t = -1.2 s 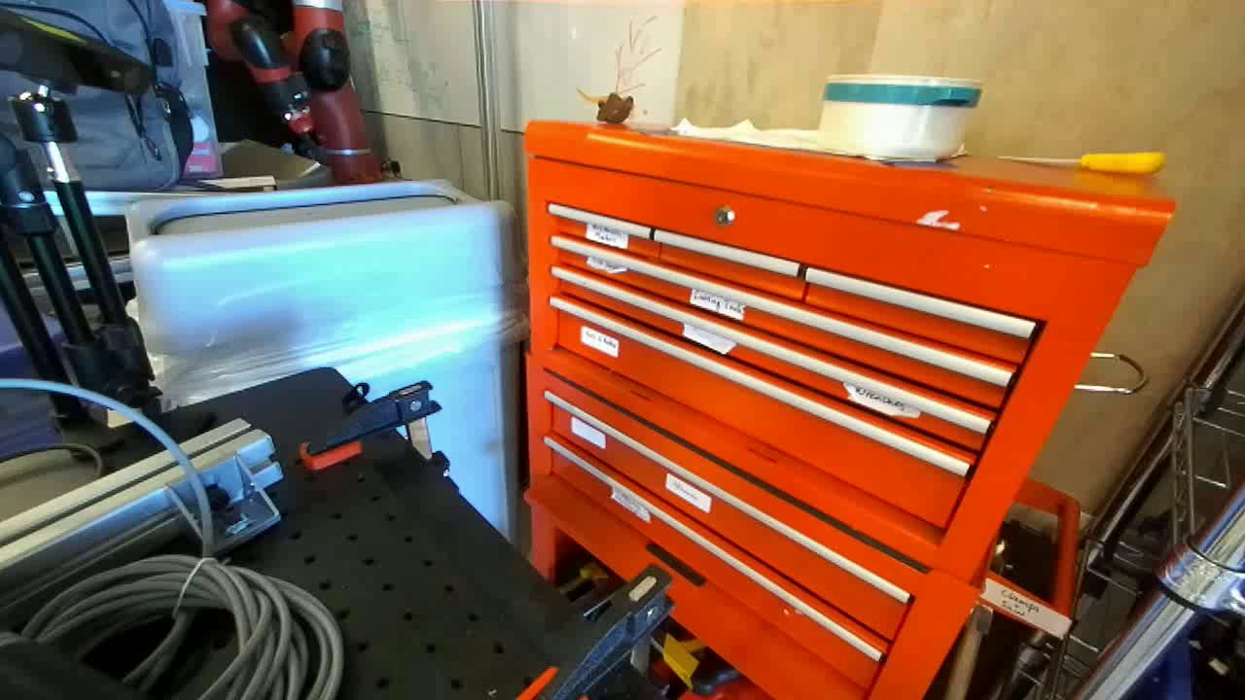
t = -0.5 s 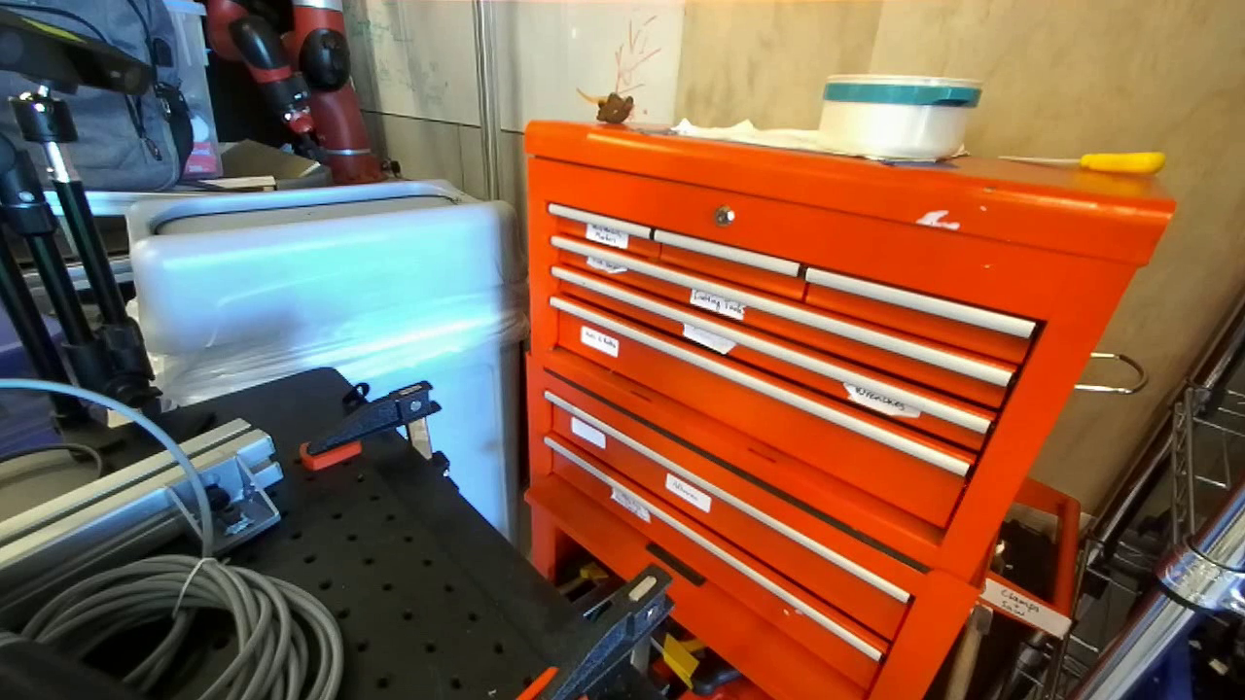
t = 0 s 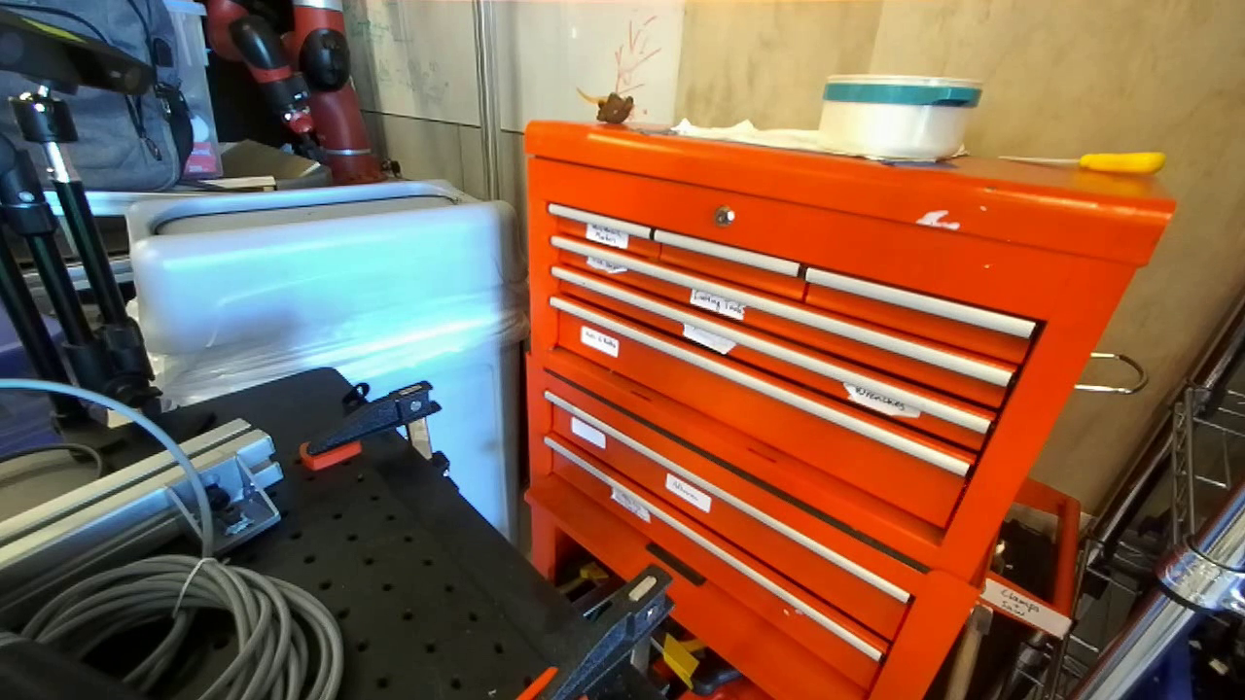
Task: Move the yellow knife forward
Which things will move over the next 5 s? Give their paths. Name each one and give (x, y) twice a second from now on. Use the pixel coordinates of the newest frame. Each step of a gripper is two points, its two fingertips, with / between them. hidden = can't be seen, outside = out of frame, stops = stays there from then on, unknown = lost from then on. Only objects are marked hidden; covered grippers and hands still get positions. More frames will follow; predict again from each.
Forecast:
yellow-handled knife: (1095, 161) (1095, 161) (1095, 161) (1095, 161) (1095, 161) (1095, 161) (1100, 139) (1105, 114) (1108, 78) (1084, 44) (1037, 94)
white container with teal rim: (897, 117) (897, 117) (897, 117) (897, 117) (897, 117) (897, 117) (886, 116) (875, 115) stops
black robot gripper: outside outside (1130, 99)/(1101, 41) (1142, 116)/(1110, 65) (1155, 135)/(1121, 93) (1168, 154)/(1132, 121) (1158, 137)/(1130, 111) (1146, 117)/(1127, 100) (1135, 84)/(1123, 74) (1111, 53)/(1098, 43) (1066, 104)/(1049, 92)

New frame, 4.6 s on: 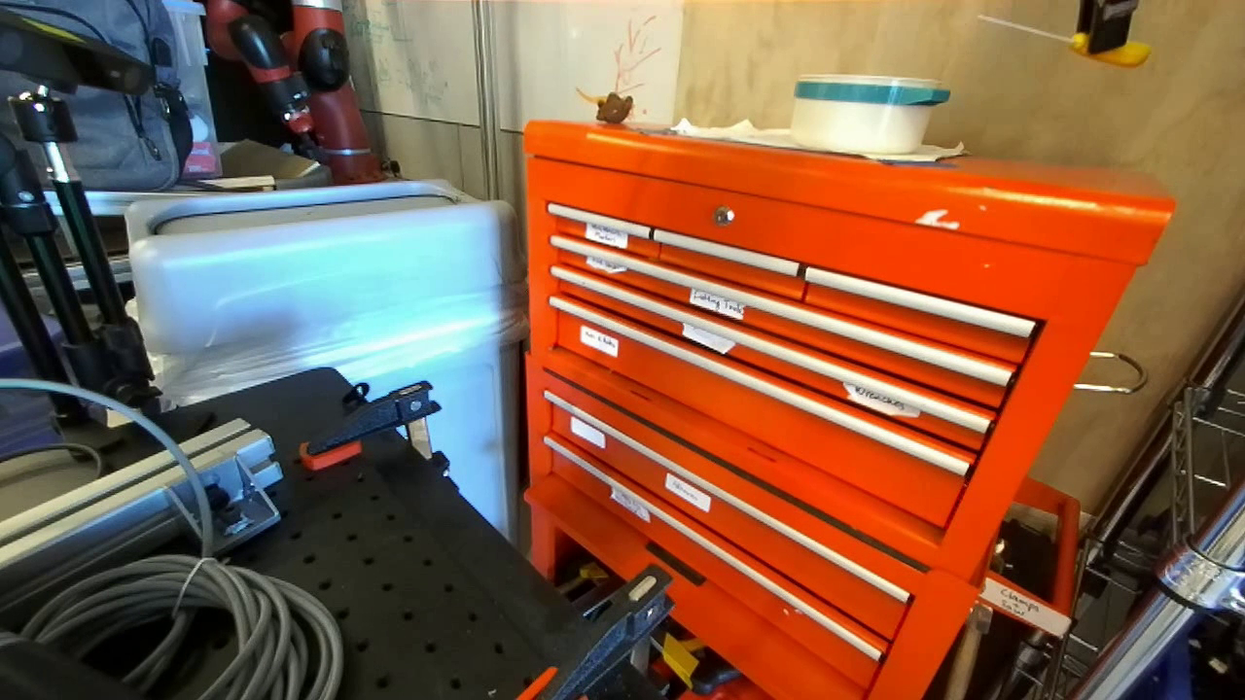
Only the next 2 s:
yellow-handled knife: (1078, 43) (1027, 107) (1045, 132) (1069, 155) (1089, 175)
black robot gripper: (1105, 52)/(1091, 43) (1056, 116)/(1038, 105) (1078, 141)/(1058, 129) (1105, 162)/(1083, 151) (1128, 181)/(1105, 169)

